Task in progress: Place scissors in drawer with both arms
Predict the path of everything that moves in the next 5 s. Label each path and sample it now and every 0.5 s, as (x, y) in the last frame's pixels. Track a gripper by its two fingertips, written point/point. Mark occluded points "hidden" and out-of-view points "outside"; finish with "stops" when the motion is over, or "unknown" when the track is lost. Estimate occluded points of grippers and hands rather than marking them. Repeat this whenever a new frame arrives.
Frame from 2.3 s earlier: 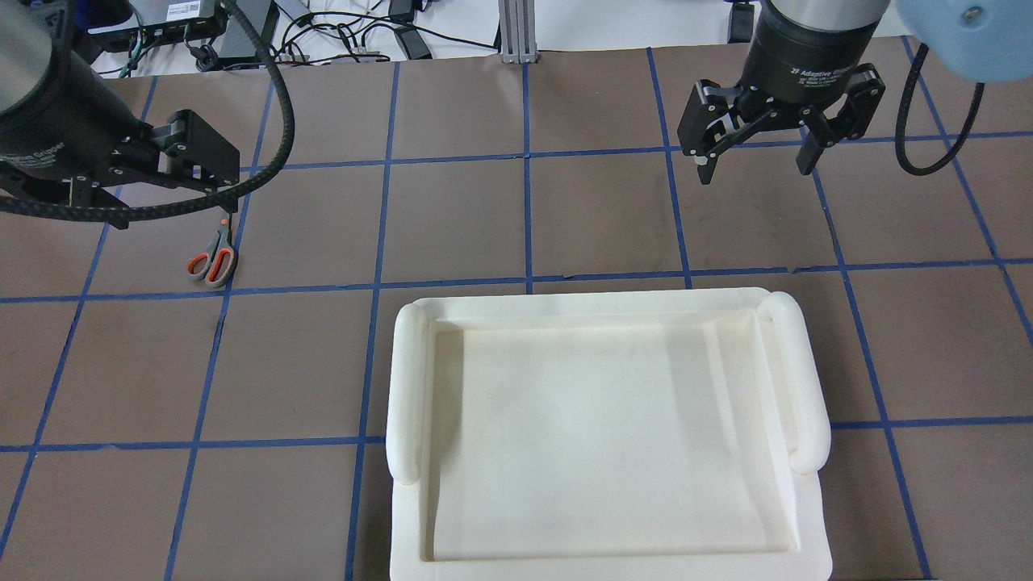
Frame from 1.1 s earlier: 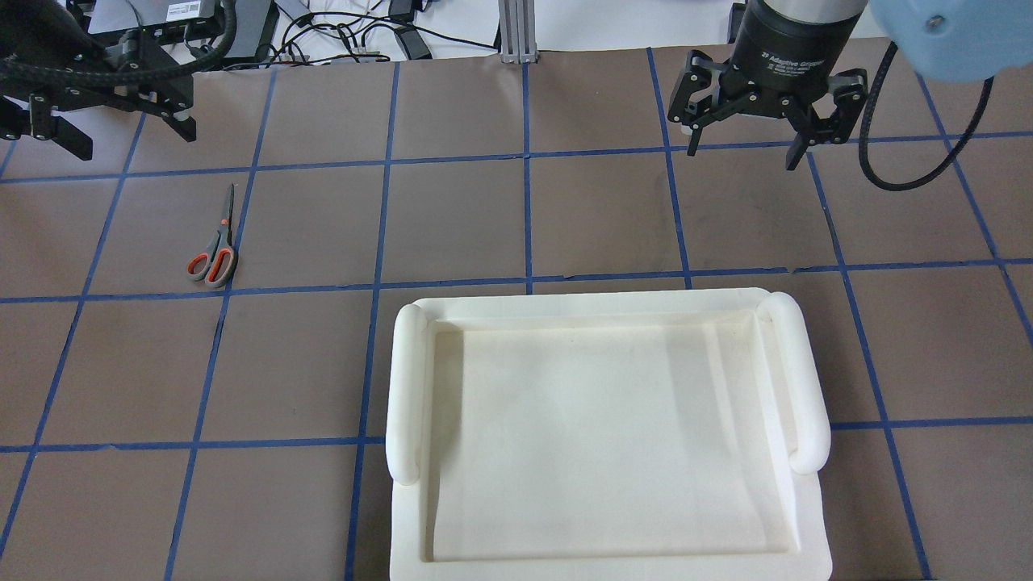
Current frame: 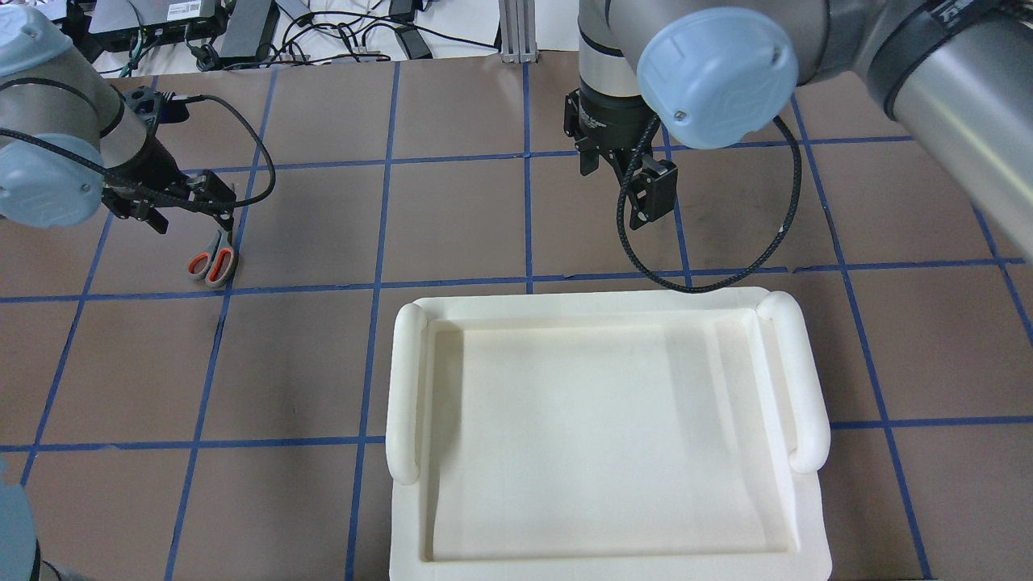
robot's left gripper: (169, 229)/(229, 226) (180, 235)/(235, 232) (192, 249)/(244, 245) (192, 236)/(242, 233) (198, 238)/(243, 237) (203, 240)/(244, 238) (201, 238)/(242, 237) (204, 238)/(240, 237) (212, 239)/(236, 239) stops
robot's right gripper: (592, 175)/(637, 224) (562, 210)/(592, 260) (551, 233)/(572, 281) (550, 250)/(569, 296) (557, 270)/(575, 315) (559, 275)/(577, 320) stops

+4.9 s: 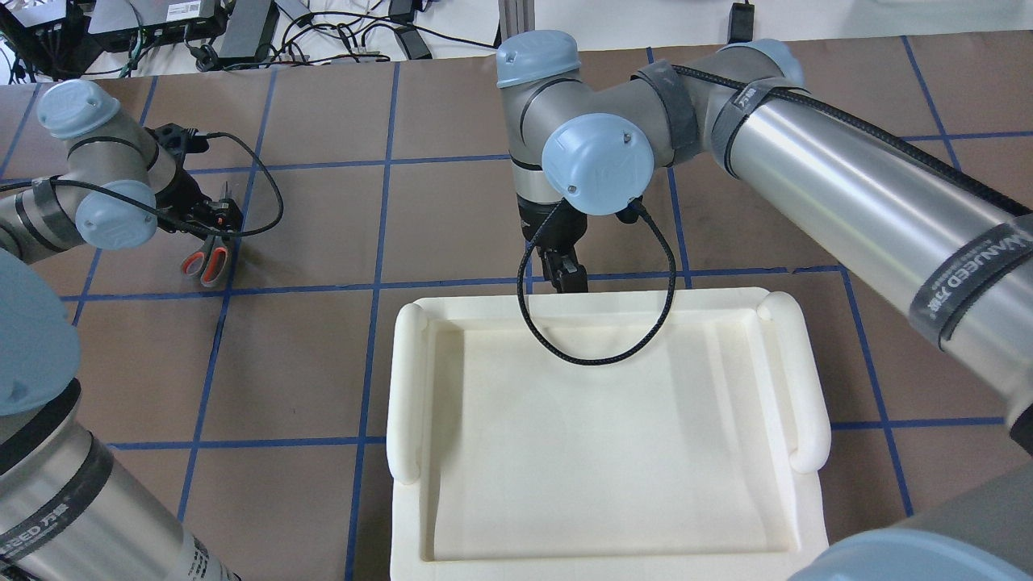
orange and grey scissors: (211, 245) (200, 234) (176, 224) (169, 197) (198, 175) (256, 180) (294, 185) stops
wooden drawer with white handle: hidden hidden hidden hidden (572, 356) (571, 345) (570, 332) (572, 318) (572, 306) (572, 298) (573, 291)
robot's left gripper: (211, 237)/(231, 237) (201, 233)/(221, 232) (175, 220)/(198, 219) (165, 189)/(191, 188) (208, 162)/(238, 161) (278, 167)/(310, 164) (291, 172)/(323, 170) stops
robot's right gripper: (555, 280)/(573, 324) (556, 286)/(576, 329) (554, 286)/(575, 328) (548, 267)/(572, 310) (546, 258)/(572, 301) (544, 247)/(571, 290) (538, 231)/(566, 273) (540, 216)/(569, 257) (540, 206)/(569, 247) (537, 197)/(566, 237) (540, 190)/(570, 229)

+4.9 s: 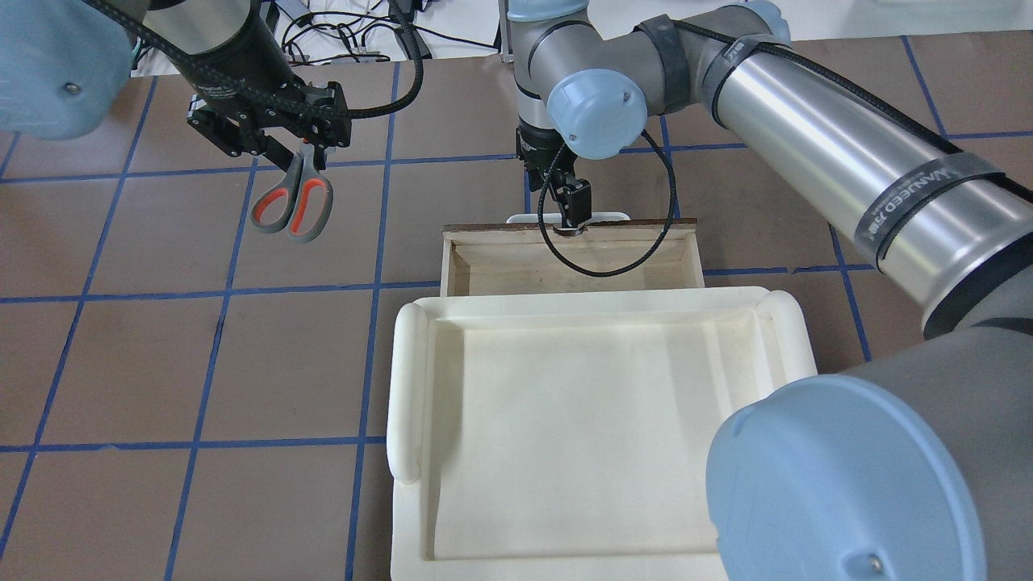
orange and grey scissors: (297, 184) (297, 182) (297, 182) (301, 178) (302, 178) (302, 176) (294, 169) (300, 170) (310, 174) (343, 182) (407, 199)
robot's left gripper: (295, 169)/(327, 166) (294, 168)/(326, 165) (295, 167)/(327, 164) (299, 162)/(331, 159) (299, 162)/(331, 158) (304, 162)/(336, 160) (302, 157)/(330, 165) (307, 160)/(325, 180) (321, 170)/(326, 195) (348, 176)/(348, 203) (417, 196)/(415, 222)
robot's right gripper: (540, 190)/(570, 229) (540, 183)/(570, 222) (539, 181)/(570, 220) (542, 170)/(576, 211) (569, 133)/(627, 166) (629, 107)/(709, 112) (683, 91)/(765, 86) (686, 86)/(770, 80) (687, 82)/(771, 76) (689, 86)/(775, 81) (687, 99)/(773, 96)

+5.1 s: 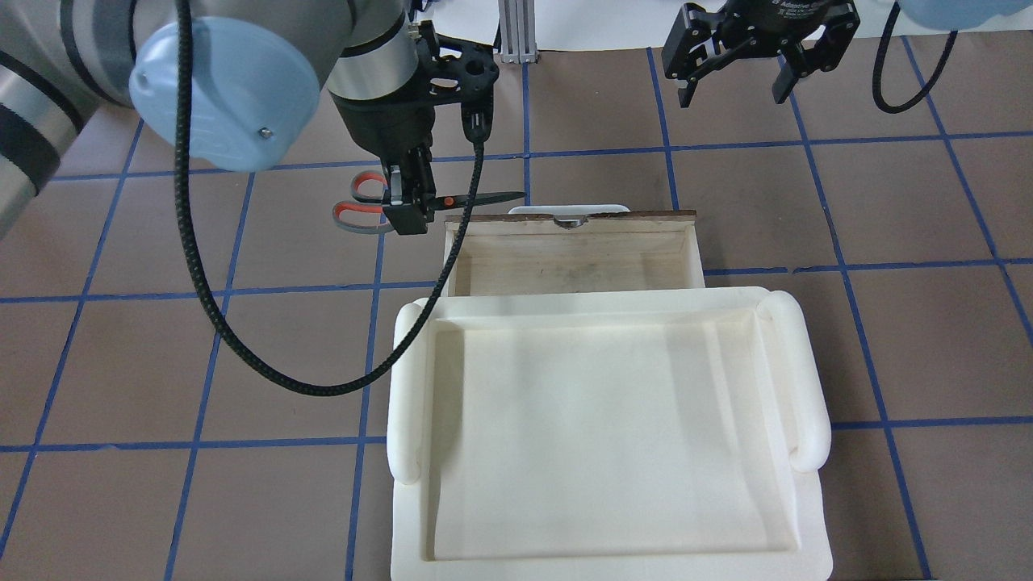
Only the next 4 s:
orange and grey scissors: (416, 202) (488, 229) (546, 255) (575, 274) (580, 288) (581, 299) stops
robot's left gripper: (428, 199)/(427, 225) (505, 226)/(505, 250) (554, 252)/(555, 276) (584, 272)/(585, 295) (589, 281)/(590, 306) (590, 260)/(592, 314) (543, 217)/(548, 277) (430, 144)/(458, 202) (302, 106)/(373, 142)

